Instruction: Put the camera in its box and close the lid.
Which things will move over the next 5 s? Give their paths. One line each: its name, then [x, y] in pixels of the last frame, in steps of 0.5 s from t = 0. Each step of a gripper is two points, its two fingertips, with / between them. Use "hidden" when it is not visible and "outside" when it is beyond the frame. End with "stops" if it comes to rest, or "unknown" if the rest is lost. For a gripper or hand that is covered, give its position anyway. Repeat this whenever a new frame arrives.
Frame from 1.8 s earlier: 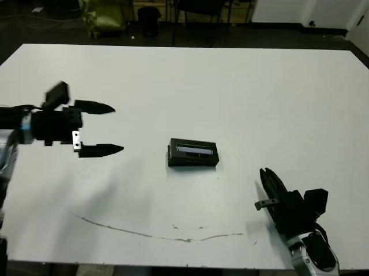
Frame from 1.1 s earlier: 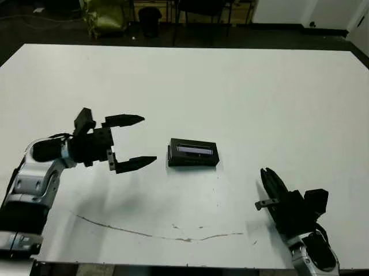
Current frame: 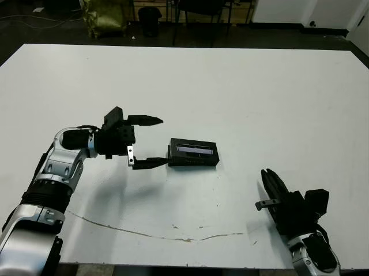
left gripper: [163, 121]/[171, 160] [167, 125]/[174, 163] [171, 124]/[176, 161] [174, 125]/[179, 161] [177, 127]/[181, 163] [177, 130]/[183, 165] [177, 131]/[184, 165] [178, 134]/[185, 166] [180, 135]/[186, 161] [180, 137]/[186, 157] [180, 138]/[186, 157]

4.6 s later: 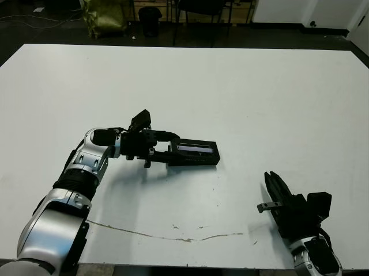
black windowed box lid: [195, 152] [194, 152] [193, 152] [191, 153] [189, 154] [187, 155] [188, 155] stops
left gripper: [180, 138]/[186, 156] [180, 138]/[186, 157] [179, 138]/[184, 157] [177, 140]/[182, 159] [174, 142]/[179, 161] [172, 144]/[176, 163] [171, 144]/[175, 166] [165, 142]/[168, 170] [134, 133]/[140, 162] [123, 127]/[135, 141] [179, 130]/[184, 134]

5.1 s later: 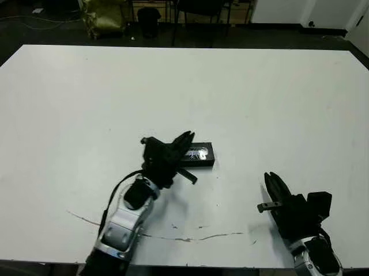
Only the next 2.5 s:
left gripper: [190, 131]/[194, 133] [197, 140]/[201, 142] [191, 150]/[194, 152] [190, 153]/[194, 155] [151, 139]/[155, 140] [111, 124]/[115, 124]
right gripper: [265, 173]/[271, 172] [265, 173]/[271, 172] [264, 173]/[269, 172] [262, 171]/[268, 170] [272, 154]/[278, 153] [282, 136]/[288, 136]

